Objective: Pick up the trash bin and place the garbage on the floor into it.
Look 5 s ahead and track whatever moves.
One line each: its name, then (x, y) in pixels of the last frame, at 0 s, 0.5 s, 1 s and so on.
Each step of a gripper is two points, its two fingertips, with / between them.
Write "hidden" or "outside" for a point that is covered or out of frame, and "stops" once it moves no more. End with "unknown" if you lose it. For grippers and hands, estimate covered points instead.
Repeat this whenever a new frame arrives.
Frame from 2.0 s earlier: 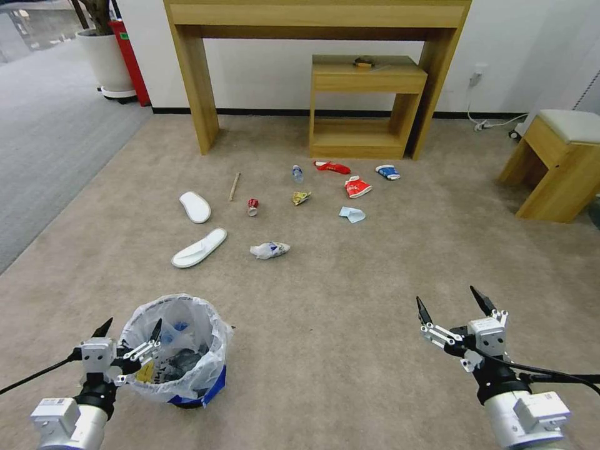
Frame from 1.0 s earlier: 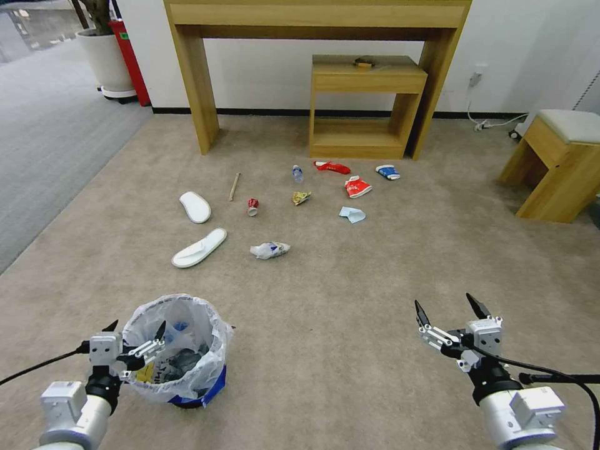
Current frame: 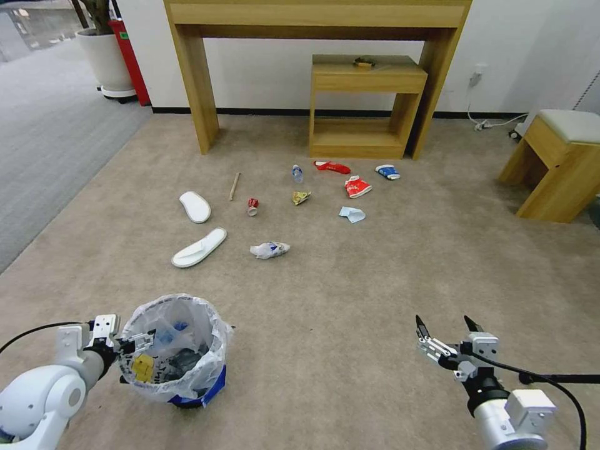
blue trash bin with plastic liner: (176, 351) (172, 351) (174, 353) (186, 352) (197, 334) (183, 354) (143, 359) (137, 360) (146, 354) stops
white slipper: (200, 248) (200, 248) (200, 248) (200, 248) (200, 248) (200, 248) (205, 248) (223, 251) (250, 256) (257, 273) (257, 297)
crumpled white plastic wrapper: (270, 250) (270, 250) (270, 250) (270, 250) (270, 250) (270, 250) (275, 250) (294, 252) (322, 257) (334, 275) (341, 299)
white slipper: (195, 207) (195, 207) (195, 207) (195, 207) (195, 207) (195, 207) (199, 207) (215, 209) (238, 212) (244, 225) (243, 242)
crushed red can: (253, 207) (253, 207) (253, 207) (253, 207) (253, 207) (253, 207) (257, 207) (273, 209) (297, 212) (305, 224) (308, 241)
robot's left gripper: (115, 335)/(156, 332) (116, 339)/(150, 337) (132, 341)/(144, 340) (148, 336)/(148, 336) (154, 328)/(154, 328) (139, 351)/(139, 351) (90, 355)/(90, 355) (94, 349)/(94, 349) (105, 345)/(105, 344) stops
robot's right gripper: (466, 319)/(418, 318) (463, 319)/(415, 317) (462, 320)/(415, 317) (469, 318)/(421, 315) (485, 294)/(433, 291) (487, 276)/(431, 276) (483, 267)/(426, 272) (478, 272)/(423, 277) (477, 279)/(423, 281) stops

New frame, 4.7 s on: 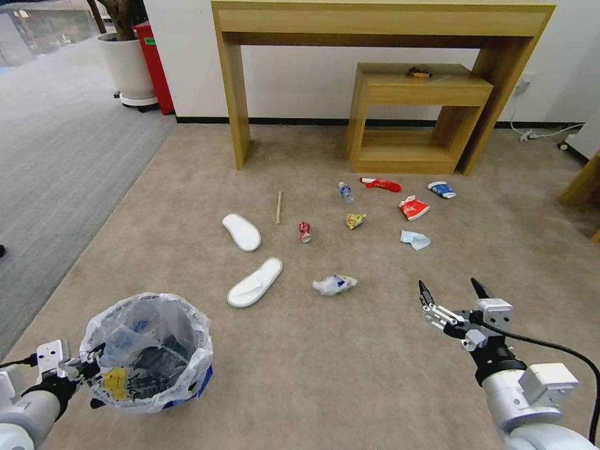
blue trash bin with plastic liner: (147, 353) (143, 350) (139, 347) (123, 350) (110, 355) (110, 355) (110, 355) (115, 353) (119, 352) (123, 351) (127, 350)
white slipper: (255, 283) (258, 307) (262, 330) (262, 335) (262, 335) (262, 335) (262, 335) (262, 335) (261, 331) (259, 326) (257, 320)
crumpled white plastic wrapper: (335, 285) (344, 308) (354, 332) stops
white slipper: (242, 233) (244, 249) (246, 265) stops
crushed red can: (305, 232) (311, 248) (317, 264) stops
robot's left gripper: (104, 346)/(104, 346) (109, 346)/(109, 346) (94, 343)/(95, 343) (75, 350)/(75, 349) (63, 353)/(63, 353) (61, 351)/(61, 350) (61, 353)/(62, 353) (66, 351)/(67, 351) (71, 350)/(71, 350) (74, 349)/(75, 348) (76, 347)/(76, 347)
robot's right gripper: (473, 281)/(421, 284) (473, 282)/(421, 285) (457, 291)/(410, 293) (371, 299)/(337, 301) (306, 310)/(276, 314) (282, 319)/(252, 323) (277, 334)/(247, 337) (280, 330)/(256, 332) (276, 332)/(253, 334) (271, 334)/(261, 335) (260, 328)/(260, 328)

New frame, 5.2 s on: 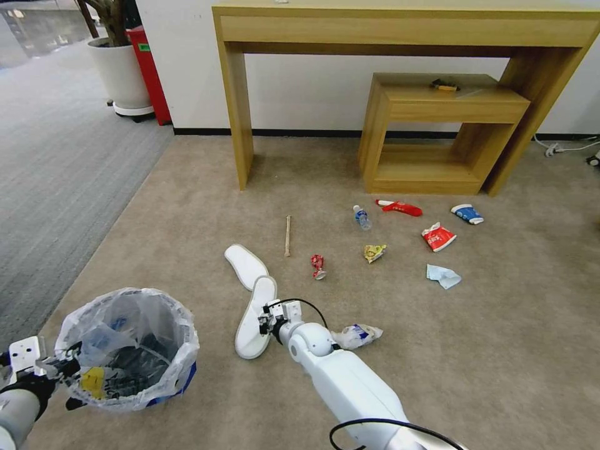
blue trash bin with plastic liner: (128, 350) (142, 348) (156, 346) (165, 345) (168, 344) (167, 343) (165, 343) (169, 344) (173, 346) stops
white slipper: (256, 318) (208, 282) (160, 246) (135, 275) (165, 327) (173, 346) (171, 345) (174, 345) (177, 347) stops
crumpled white plastic wrapper: (355, 337) (355, 337) (355, 337) (355, 337) hidden hidden (355, 337) (355, 337) (355, 337) (356, 337) (356, 322)
robot's left gripper: (81, 345)/(81, 345) (100, 340)/(100, 340) (108, 339)/(108, 339) (125, 337)/(125, 337) (129, 337)/(129, 337) (126, 337)/(126, 337) (122, 337)/(122, 337) (128, 339)/(128, 339) (130, 341)/(131, 341) stops
robot's right gripper: (260, 317)/(260, 317) (267, 254)/(267, 254) (191, 210)/(191, 210) (147, 284)/(147, 284) (157, 301)/(152, 310) (189, 266)/(164, 293) (293, 251)/(260, 260) (378, 310)/(348, 306) (379, 338)/(351, 322) (373, 341)/(352, 327) (368, 329)/(362, 326)

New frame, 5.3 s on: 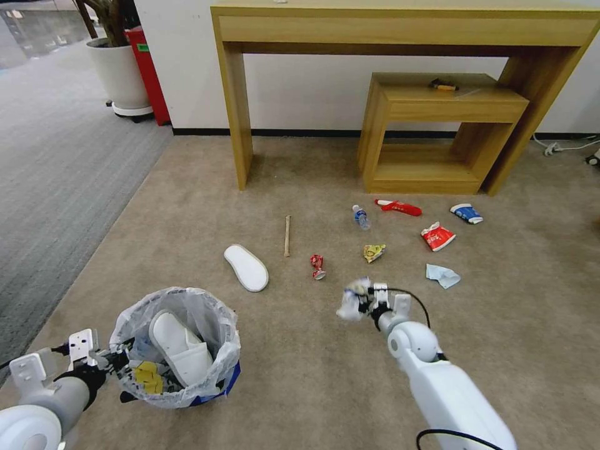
blue trash bin with plastic liner: (176, 348) (178, 346) (187, 350) (191, 350) (189, 352) (184, 354) (180, 357) (181, 358) (183, 359) (184, 357) (178, 358)
white slipper: (181, 348) (183, 346) (190, 349) (197, 353) (194, 352) (188, 351) (183, 350) (183, 350) (185, 350) (187, 348) (181, 349)
crumpled white plastic wrapper: (356, 299) (309, 234) (205, 274) (173, 327) (174, 348) (177, 361) (180, 373) (182, 376) (183, 377) (185, 374) (180, 376)
white slipper: (247, 268) (247, 268) (247, 268) (247, 268) (247, 268) (247, 268) (247, 268) (247, 269) (247, 273) (256, 300) (260, 315)
crushed red can: (318, 267) (318, 267) hidden (318, 267) (318, 267) (318, 267) (318, 267) (318, 268) (320, 272) (335, 299) (342, 314)
robot's left gripper: (133, 341)/(134, 341) (135, 339)/(135, 339) (145, 338)/(145, 338) (150, 339)/(151, 339) (149, 336)/(149, 336) (148, 337)/(148, 337) (137, 348)/(137, 348) (140, 349)/(140, 349) (141, 347)/(141, 347) stops
robot's right gripper: (359, 294)/(359, 294) (313, 229)/(313, 229) (198, 262)/(198, 263) (162, 328)/(162, 328) (176, 312)/(173, 332) (200, 279)/(186, 321) (315, 265)/(287, 289) (404, 277)/(368, 290) (409, 275)/(371, 283) (409, 277)/(372, 284) (408, 280)/(371, 287)

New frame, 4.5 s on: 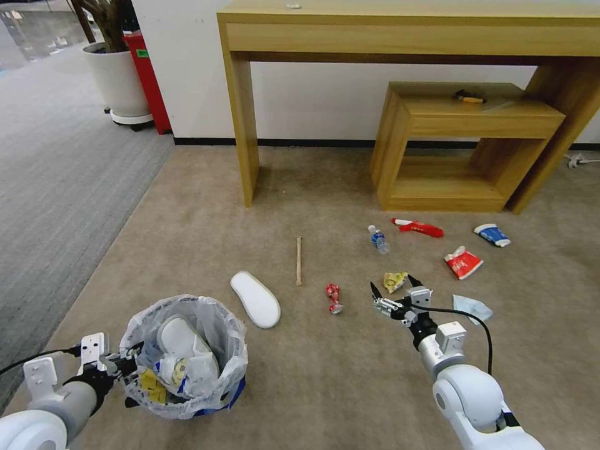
blue trash bin with plastic liner: (184, 357) (178, 358) (172, 359) (165, 361) (160, 361) (159, 358) (160, 355) (165, 353) (175, 351) (189, 349) (204, 345)
white slipper: (187, 348) (181, 349) (175, 351) (168, 353) (163, 353) (162, 351) (164, 347) (168, 345) (179, 344) (196, 343) (215, 342)
crumpled white plastic wrapper: (185, 374) (180, 376) (175, 377) (169, 378) (165, 377) (164, 375) (165, 372) (169, 370) (179, 367) (192, 364) (206, 359)
white slipper: (256, 300) (260, 315) (265, 330) (267, 338) (267, 338) (267, 338) (267, 338) (273, 319) (265, 263) (223, 260) (167, 302)
crushed red can: (335, 299) (342, 314) (350, 329) (354, 337) (354, 337) (354, 337) (354, 337) hidden (354, 337) stops
robot's left gripper: (143, 345)/(143, 345) (144, 345)/(144, 345) (134, 349)/(134, 349) (123, 354)/(123, 354) (115, 357)/(115, 357) (117, 355)/(118, 354) (119, 351)/(120, 351) (122, 350)/(122, 350) (134, 344)/(134, 344) (152, 335)/(152, 335) (165, 332)/(165, 332)
robot's right gripper: (409, 277)/(372, 284) (408, 280)/(371, 287) (372, 292)/(341, 304) (315, 320)/(289, 334) (299, 326)/(275, 339) (288, 327)/(265, 339) (276, 333)/(266, 340) (277, 328)/(276, 329) (279, 268)/(279, 269) (206, 254)/(205, 255) (180, 313)/(179, 314)

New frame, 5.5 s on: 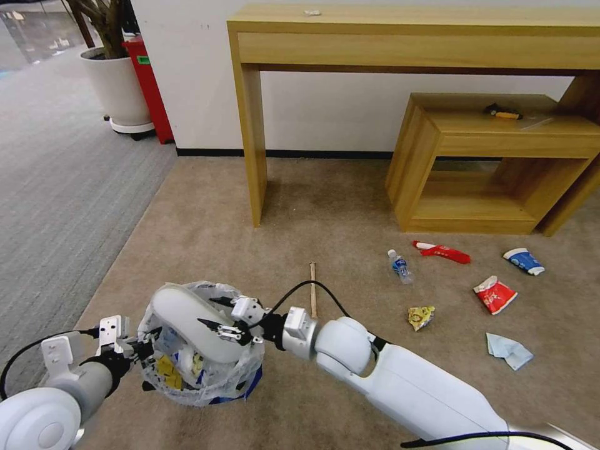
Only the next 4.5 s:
blue trash bin with plastic liner: (202, 344) (199, 348) (196, 351) (195, 353) (196, 353) (197, 353) (201, 351) (210, 349) (220, 350) (223, 350)
white slipper: (210, 345) (206, 347) (201, 349) (200, 350) (201, 351) (201, 350) (206, 349) (214, 348) (224, 350) (229, 350)
crumpled white plastic wrapper: (202, 362) (198, 367) (195, 372) (195, 375) (196, 375) (196, 375) (200, 373) (206, 370) (214, 370) (217, 370)
white slipper: (198, 323) (197, 328) (196, 332) (197, 334) (198, 335) (198, 334) (202, 333) (212, 331) (222, 333) (226, 333)
crushed red can: hidden hidden (354, 337) (354, 337) (352, 336) (349, 327) (324, 304) (262, 274) (223, 294) (213, 353)
robot's left gripper: (161, 331)/(161, 330) (153, 339)/(153, 339) (155, 342)/(155, 342) (155, 342)/(156, 342) (156, 341)/(157, 341) (155, 340)/(155, 340) (158, 339)/(158, 339) (165, 332)/(165, 332) (184, 332)/(184, 332) (186, 331)/(186, 331)
robot's right gripper: (216, 299)/(204, 321) (303, 268)/(275, 296) (369, 309)/(340, 321) (367, 338)/(339, 348) (349, 344)/(330, 349) (345, 344)/(333, 346) (338, 294)/(325, 298) (281, 239)/(271, 253) (215, 305)/(212, 311) (217, 315)/(210, 336)

